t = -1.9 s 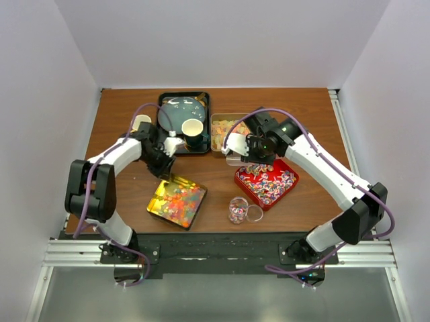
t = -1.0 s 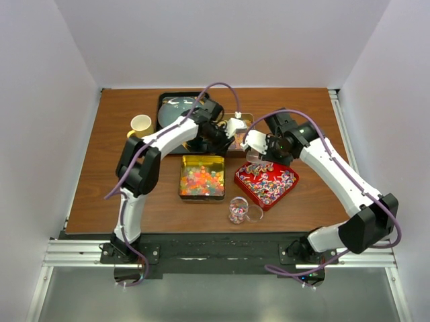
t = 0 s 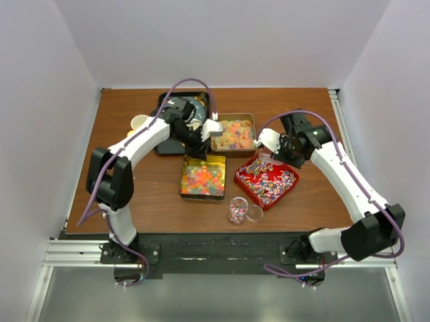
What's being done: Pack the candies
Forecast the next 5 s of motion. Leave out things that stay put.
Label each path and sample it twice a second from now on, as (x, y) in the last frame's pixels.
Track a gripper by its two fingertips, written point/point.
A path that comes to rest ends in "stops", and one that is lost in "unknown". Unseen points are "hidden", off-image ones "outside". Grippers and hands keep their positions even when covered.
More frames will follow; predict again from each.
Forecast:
gold tin of bright candies: (202, 178) (206, 178) (224, 178) (232, 176) (232, 176) (232, 176) (232, 176) (232, 176) (232, 176) (231, 177) (227, 180)
red tin of swirl candies: (267, 181) (269, 181) (280, 181) (287, 181) stops
clear plastic scoop: (279, 159) (279, 152) (282, 149) (282, 149) (270, 152) (255, 158) (250, 162) (245, 166) (241, 168) (235, 171) (228, 172)
robot's left gripper: (207, 158)/(207, 161) (221, 178)/(220, 181) (249, 172)/(249, 175) (250, 167)/(250, 174) (195, 162)/(199, 177) (191, 180)/(195, 194) (194, 182)/(195, 197) (194, 183)/(194, 198) (195, 182)/(195, 197) (197, 182)/(197, 195) (197, 180)/(197, 192)
robot's right gripper: (292, 163)/(294, 157) (292, 156)/(294, 150) (295, 154)/(297, 149) (296, 152)/(298, 146) (284, 150)/(282, 144) (273, 148)/(269, 143) (265, 153)/(261, 148) (264, 156)/(260, 151) (260, 163)/(257, 158) (256, 174)/(253, 169) (240, 178)/(238, 173)

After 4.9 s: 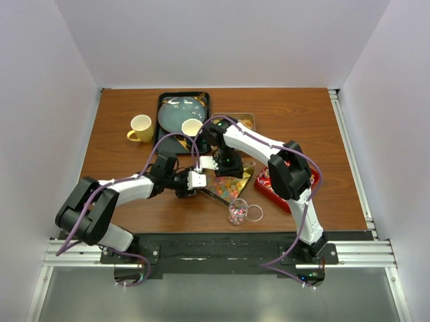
clear plastic scoop: (228, 171) (225, 176) (226, 178) (231, 177) (237, 179) (238, 174) (236, 167) (240, 160) (262, 174) (268, 182) (266, 189)
robot's left gripper: (197, 180)/(197, 192) (194, 178)/(196, 190) (187, 170)/(190, 183) (173, 167)/(179, 180) (163, 162)/(170, 174) (161, 159)/(168, 171) (158, 160)/(165, 172) (160, 154)/(169, 167) (160, 149)/(170, 162) (159, 152)/(169, 165) (159, 153)/(169, 167)
robot's right gripper: (240, 177)/(239, 172) (235, 182)/(234, 177) (234, 183)/(233, 178) (235, 182)/(235, 177) (236, 186)/(236, 180) (239, 185)/(240, 179) (242, 177)/(244, 171) (248, 169)/(249, 163) (275, 182)/(275, 175) (283, 184)/(281, 177) (284, 185)/(281, 178)

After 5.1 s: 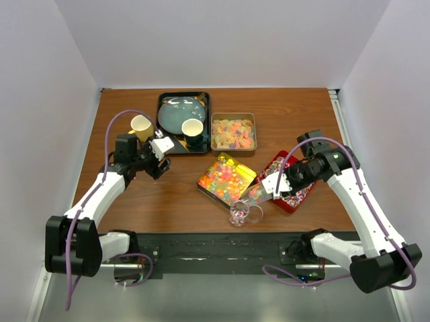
clear plastic scoop: (265, 191) (262, 195) (258, 197) (254, 197) (256, 193) (260, 175) (251, 172) (237, 173) (224, 174) (230, 166) (240, 166)
robot's left gripper: (159, 154)/(169, 167) (158, 153)/(168, 166) (158, 153)/(168, 166) (160, 151)/(170, 164) (163, 152)/(172, 165) (185, 163)/(191, 178) (194, 169)/(200, 182) (186, 171)/(195, 184) (172, 169)/(183, 178) (183, 175)/(191, 186) (189, 179)/(192, 191)
robot's right gripper: (283, 186)/(280, 179) (283, 188)/(279, 182) (282, 186)/(278, 180) (279, 182)/(274, 177) (277, 182)/(272, 177) (276, 164)/(273, 157) (267, 162)/(264, 157) (259, 152)/(256, 146) (247, 155)/(243, 150) (256, 149)/(253, 144) (266, 154)/(263, 148)

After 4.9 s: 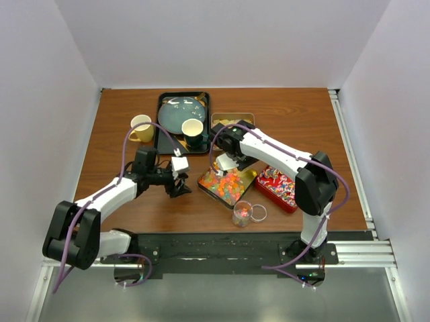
clear plastic scoop: (241, 166) (238, 171) (229, 176) (224, 181) (224, 182) (224, 181) (224, 181) (224, 179) (239, 157) (253, 163) (263, 176)
robot's left gripper: (188, 177)/(191, 191) (188, 182)/(191, 195) (189, 182)/(191, 194) (190, 181)/(191, 193) (190, 181)/(191, 191) (190, 179)/(191, 189) (187, 175)/(190, 186) (182, 167)/(187, 180) (177, 148)/(185, 161) (179, 150)/(189, 163) (177, 156)/(187, 169)
robot's right gripper: (265, 153)/(262, 148) (264, 157)/(261, 152) (255, 163)/(252, 157) (249, 173)/(247, 168) (239, 182)/(238, 176) (236, 187)/(235, 181) (234, 186)/(233, 181) (238, 186)/(238, 181) (248, 166)/(248, 161) (267, 173)/(267, 166) (282, 174)/(280, 168)

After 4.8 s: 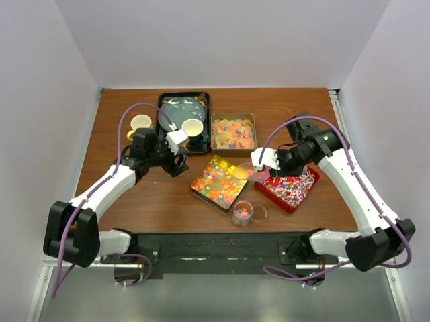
gold tin of bright candies: (220, 184) (220, 184) (220, 184) (220, 184) (220, 184) (220, 184) (220, 184) (220, 184) (220, 184) (220, 184) (211, 185)
clear plastic scoop: (263, 172) (262, 184) (260, 191) (258, 197) (256, 199) (256, 200) (257, 174) (265, 143) (269, 133) (269, 129) (268, 126)
robot's left gripper: (179, 155)/(188, 167) (173, 154)/(184, 166) (171, 155)/(182, 166) (170, 155)/(182, 166) (169, 155)/(181, 165) (168, 154)/(181, 164) (179, 159)/(190, 170) (193, 158)/(201, 166) (195, 153)/(203, 162) (199, 167)/(206, 175) (188, 170)/(190, 172)
robot's right gripper: (280, 175)/(279, 169) (283, 176)/(280, 170) (282, 178)/(278, 171) (286, 179)/(282, 174) (285, 176)/(280, 171) (284, 170)/(279, 165) (275, 159)/(272, 152) (279, 147)/(281, 141) (279, 140)/(282, 134) (276, 139)/(280, 134) (276, 136)/(279, 130)

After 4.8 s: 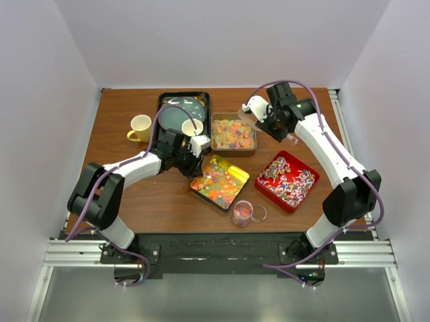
gold tin of bright candies: (220, 184) (200, 186) (181, 188) (173, 188) stops
tin of pastel gummies: (232, 134) (232, 134) (232, 134) (232, 134) (232, 138) (232, 151) (232, 161) stops
clear plastic scoop: (267, 127) (269, 124) (270, 120) (289, 116) (292, 120) (290, 120) (286, 122) (270, 137) (254, 144) (251, 145) (248, 145)
robot's left gripper: (198, 171)/(202, 174) (165, 171)/(167, 172) (145, 155)/(156, 164) (222, 136)/(226, 148) (233, 148)/(237, 158) (233, 167)/(233, 173) (229, 183)/(229, 190) (221, 134)/(225, 144) (218, 141)/(219, 144) (219, 141)/(220, 143) (221, 140)/(222, 141)
robot's right gripper: (275, 137)/(279, 131) (274, 135)/(278, 130) (271, 132)/(275, 127) (293, 127)/(298, 123) (298, 132)/(303, 128) (295, 132)/(300, 129) (291, 133)/(296, 130) (286, 148)/(289, 143) (266, 152)/(267, 146) (262, 150)/(262, 143) (259, 150)/(260, 144)

